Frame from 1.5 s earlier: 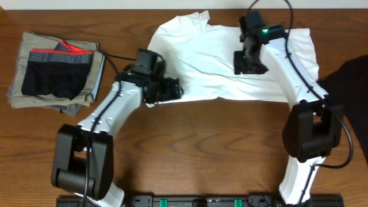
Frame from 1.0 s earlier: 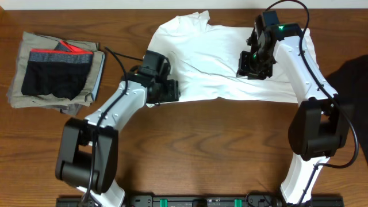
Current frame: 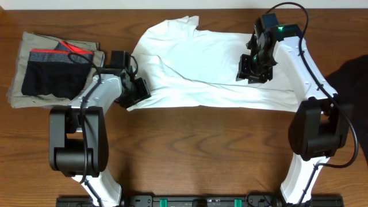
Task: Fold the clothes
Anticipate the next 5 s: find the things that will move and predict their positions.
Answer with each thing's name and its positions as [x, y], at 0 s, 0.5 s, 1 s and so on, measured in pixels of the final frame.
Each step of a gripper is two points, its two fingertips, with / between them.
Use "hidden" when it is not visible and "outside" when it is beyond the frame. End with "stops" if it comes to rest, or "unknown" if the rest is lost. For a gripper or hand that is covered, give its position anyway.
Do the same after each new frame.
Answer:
white t-shirt: [214, 68] [207, 70] [200, 73] stops
robot's left gripper: [137, 100]/[149, 94] [121, 107]/[142, 94] stops
robot's right gripper: [237, 79]/[247, 82] [237, 91]/[249, 90] [220, 103]/[231, 97] [219, 102]/[229, 96] [222, 98]/[226, 95] [226, 90]/[228, 89] [225, 83]/[228, 81] [249, 82]/[255, 79] [242, 86]/[259, 78] [243, 107]/[257, 100] [251, 102]/[266, 96]

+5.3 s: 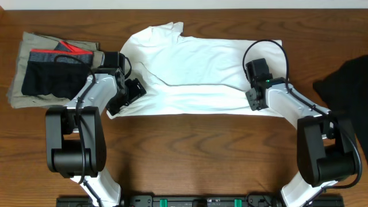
robot's left gripper: [120, 107]/[141, 93] [120, 107]/[141, 93] [120, 107]/[141, 93] [119, 107]/[141, 95] [107, 84]/[134, 73] [107, 75]/[134, 65] [119, 40]/[147, 34] [140, 7]/[166, 8] [132, 7]/[157, 8] [132, 17]/[155, 17] [126, 20]/[149, 19]
robot's right gripper: [257, 100]/[272, 95] [265, 92]/[271, 91] [273, 80]/[280, 79] [272, 76]/[294, 76] [253, 70]/[280, 72] [275, 50]/[302, 57] [282, 26]/[310, 34] [275, 21]/[301, 29] [262, 39]/[284, 46] [260, 42]/[282, 50] [260, 43]/[282, 51]

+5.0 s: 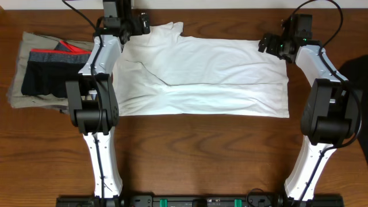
robot's left gripper: [126, 20]/[149, 19] [132, 30]/[153, 30] [134, 30]/[149, 30] [137, 31]/[147, 32] [135, 33]/[149, 34] [133, 28]/[152, 29] [139, 23]/[161, 24] [140, 24]/[162, 22] [144, 24]/[165, 22] [152, 23]/[174, 22] [171, 22]/[193, 28]
robot's right gripper: [260, 43]/[282, 51] [257, 44]/[279, 51] [258, 45]/[280, 51] [266, 43]/[290, 47] [269, 43]/[293, 47] [269, 40]/[293, 41] [265, 45]/[286, 45] [266, 44]/[282, 44] stops

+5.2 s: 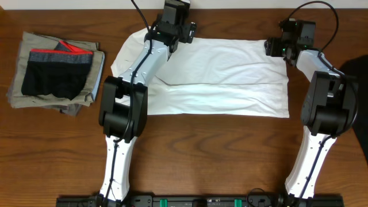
robot's left gripper: [168, 17]/[190, 25] [167, 20]/[188, 28] [168, 23]/[186, 30] [169, 29]/[185, 36] [174, 30]/[180, 33] [174, 28]/[176, 28] [165, 30]/[169, 32] [157, 38]/[173, 42] [165, 21]/[182, 29] [169, 26]/[185, 35] [174, 29]/[181, 33]
robot's right gripper: [265, 44]/[280, 44] [265, 44]/[280, 45] [265, 45]/[280, 45] [265, 45]/[280, 45] [265, 45]/[280, 46] [267, 47]/[278, 47] [269, 53]/[275, 54] [277, 50]/[277, 50] stops

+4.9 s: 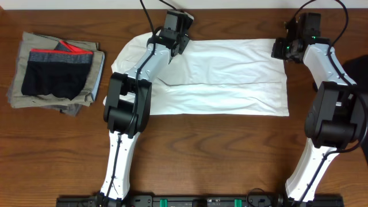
robot's left gripper: [173, 30]/[182, 36] [165, 33]/[170, 36] [151, 27]/[160, 28] [155, 16]/[177, 20] [165, 29]/[183, 37] [170, 33]/[178, 36] [170, 34]/[174, 36] [170, 35]/[174, 36] [170, 35]/[174, 36] [170, 35]/[174, 36] [169, 32]/[172, 33]
robot's right gripper: [276, 51]/[276, 51] [276, 52]/[276, 52] [282, 51]/[282, 51] [283, 45]/[290, 48] [282, 42]/[293, 46] [280, 42]/[291, 46] [273, 39]/[288, 41] [268, 39]/[279, 41] [269, 38]/[277, 39] [272, 39]/[272, 39] [272, 44]/[272, 44]

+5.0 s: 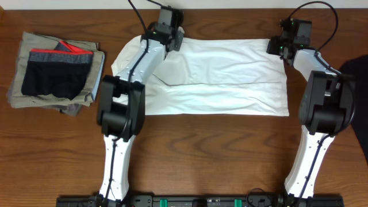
robot's left gripper: [169, 32]/[172, 33] [161, 43]/[164, 43] [149, 47]/[164, 47] [167, 26]/[186, 35] [171, 31]/[186, 41] [168, 28]/[180, 37] [169, 35]/[179, 42] [167, 38]/[172, 40] [156, 46]/[162, 47] [156, 44]/[178, 50] [178, 30]/[196, 44]
robot's right gripper: [272, 44]/[272, 44] [280, 48]/[280, 48] [281, 56]/[281, 56] [280, 55]/[280, 55] [280, 56]/[280, 56] [279, 56]/[279, 56] [279, 56]/[279, 56] [281, 57]/[281, 57] [282, 64]/[282, 64] [287, 57]/[287, 57] [284, 57]/[284, 57]

